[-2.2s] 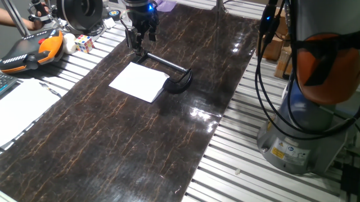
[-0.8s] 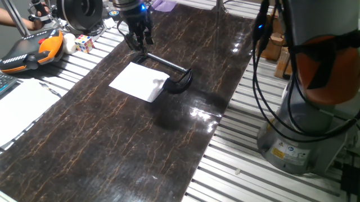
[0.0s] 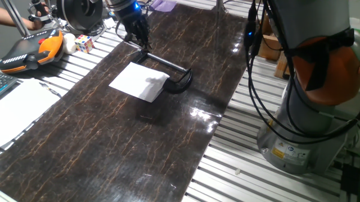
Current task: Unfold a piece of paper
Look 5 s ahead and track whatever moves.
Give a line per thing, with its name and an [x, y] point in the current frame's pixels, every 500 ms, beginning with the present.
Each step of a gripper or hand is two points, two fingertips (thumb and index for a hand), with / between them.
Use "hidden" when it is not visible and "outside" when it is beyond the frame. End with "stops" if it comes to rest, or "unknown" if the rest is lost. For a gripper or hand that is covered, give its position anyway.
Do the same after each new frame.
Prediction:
black robot gripper: [145, 52]/[150, 48] [145, 52]/[150, 48] [145, 52]/[150, 47] [144, 52]/[150, 47] [143, 54]/[150, 48] [145, 58]/[153, 52] [147, 62]/[157, 56] [151, 66]/[160, 59] [154, 70]/[163, 63] [155, 72]/[164, 65] [156, 73]/[165, 66]
operator's hand: [38, 20]/[45, 10] [38, 20]/[45, 10] [34, 17]/[42, 7] [23, 9]/[30, 2] [18, 7]/[24, 1] [22, 9]/[28, 2] [27, 12]/[34, 3] [30, 13]/[38, 4] [32, 15]/[41, 5] stops

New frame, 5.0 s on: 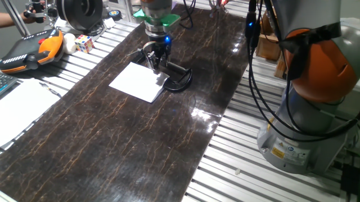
black robot gripper: [156, 73]/[165, 66] [155, 71]/[164, 65] [155, 71]/[164, 65] [156, 72]/[165, 65] [156, 76]/[165, 69] [155, 76]/[162, 71] [154, 76]/[159, 72] [154, 75]/[156, 73] [151, 75]/[153, 73] [147, 75]/[149, 73] [145, 74]/[148, 73]
operator's hand: [33, 15]/[43, 6] [30, 12]/[38, 3] [28, 10]/[36, 2] [24, 8]/[32, 1] [24, 9]/[32, 2] [23, 9]/[31, 2] [21, 8]/[29, 1] [19, 7]/[27, 1] [17, 7]/[25, 3] [16, 7]/[24, 4] [15, 6]/[23, 6]

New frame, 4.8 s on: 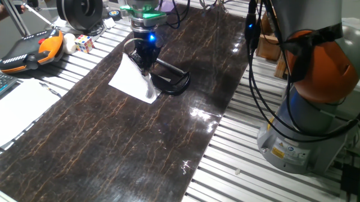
black robot gripper: [145, 75]/[147, 73] [145, 74]/[148, 72] [146, 72]/[149, 71] [147, 69]/[150, 67] [147, 69]/[149, 68] [146, 71]/[148, 69] [144, 72]/[147, 70] [139, 79]/[142, 77] [137, 85]/[140, 82] [136, 88]/[142, 86] [134, 90]/[142, 87]

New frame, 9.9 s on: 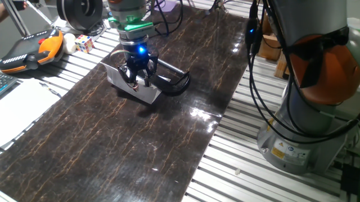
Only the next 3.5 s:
white sheet of paper: [133, 82] [134, 81] [134, 81] [134, 81] [132, 82] [129, 86] [125, 91] [124, 97]
black robot gripper: [136, 91]/[147, 86] [136, 91]/[148, 85] [136, 92]/[148, 84] [135, 93]/[147, 84] [131, 93]/[146, 86] [130, 97]/[144, 90] [133, 94]/[146, 87] [139, 86]/[148, 81]

